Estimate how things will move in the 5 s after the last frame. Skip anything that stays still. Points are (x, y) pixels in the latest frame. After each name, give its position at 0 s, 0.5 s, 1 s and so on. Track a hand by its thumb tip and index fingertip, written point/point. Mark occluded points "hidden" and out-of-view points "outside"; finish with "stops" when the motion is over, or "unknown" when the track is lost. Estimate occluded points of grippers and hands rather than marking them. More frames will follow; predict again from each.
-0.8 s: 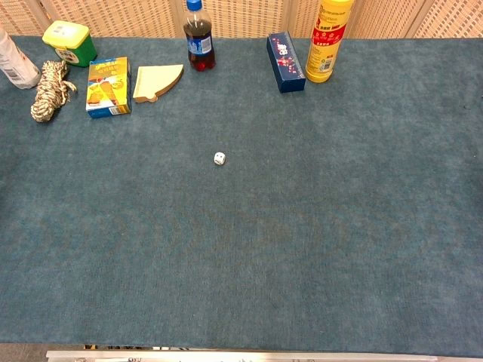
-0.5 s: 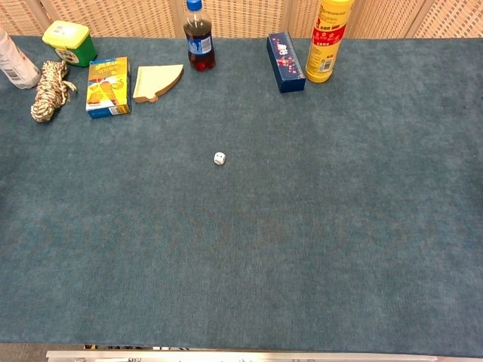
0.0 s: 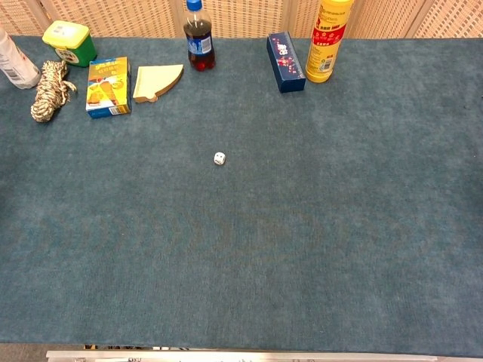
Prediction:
small white die: (220, 158) (220, 158) (220, 158) (220, 158) (220, 158) (220, 158) (220, 158) (228, 158) (244, 160) (248, 160) (248, 162)
right robot hand: outside (382, 100)/(334, 72) (335, 105)/(292, 91) (282, 116)/(251, 121) (252, 127)/(232, 138) (236, 135)/(219, 144) (229, 144)/(212, 153) (235, 149)/(220, 158) (256, 147)/(238, 155) (265, 143)/(247, 152) (264, 145)/(247, 154)

